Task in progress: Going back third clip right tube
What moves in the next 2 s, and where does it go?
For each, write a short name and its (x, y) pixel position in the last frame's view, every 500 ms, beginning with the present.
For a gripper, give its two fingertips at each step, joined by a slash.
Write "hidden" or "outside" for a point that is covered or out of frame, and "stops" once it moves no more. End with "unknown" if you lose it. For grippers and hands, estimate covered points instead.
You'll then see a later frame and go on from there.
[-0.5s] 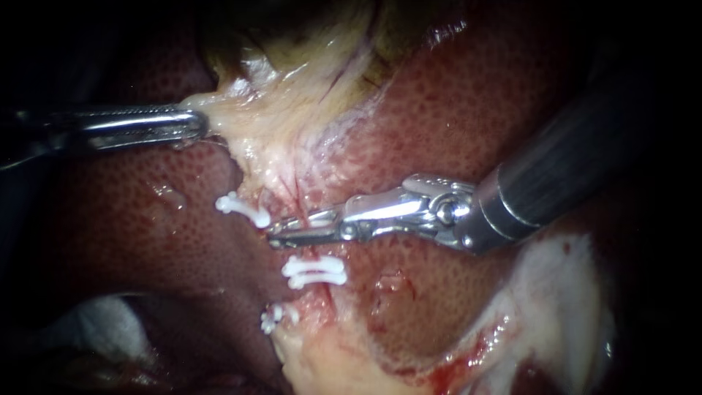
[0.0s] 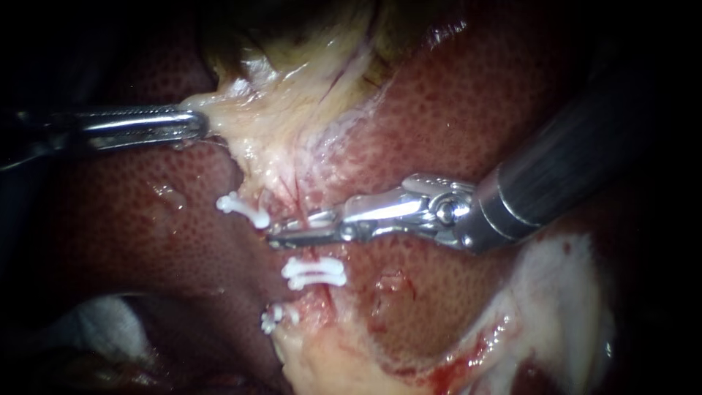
white surgical clip: (303, 234) (306, 233) (306, 234) (315, 234) (337, 234)
gallbladder with pale neck tissue: (302, 75) (302, 75) (302, 75) (306, 76) (320, 75)
left gripper: (204, 118)/(206, 129) (204, 118)/(206, 129) (204, 118)/(206, 129) (215, 124)/(217, 135) (268, 145)/(270, 155)
right gripper: (271, 229)/(269, 241) (286, 222)/(284, 263) (358, 210)/(361, 263) (401, 198)/(407, 258) (414, 192)/(420, 255)

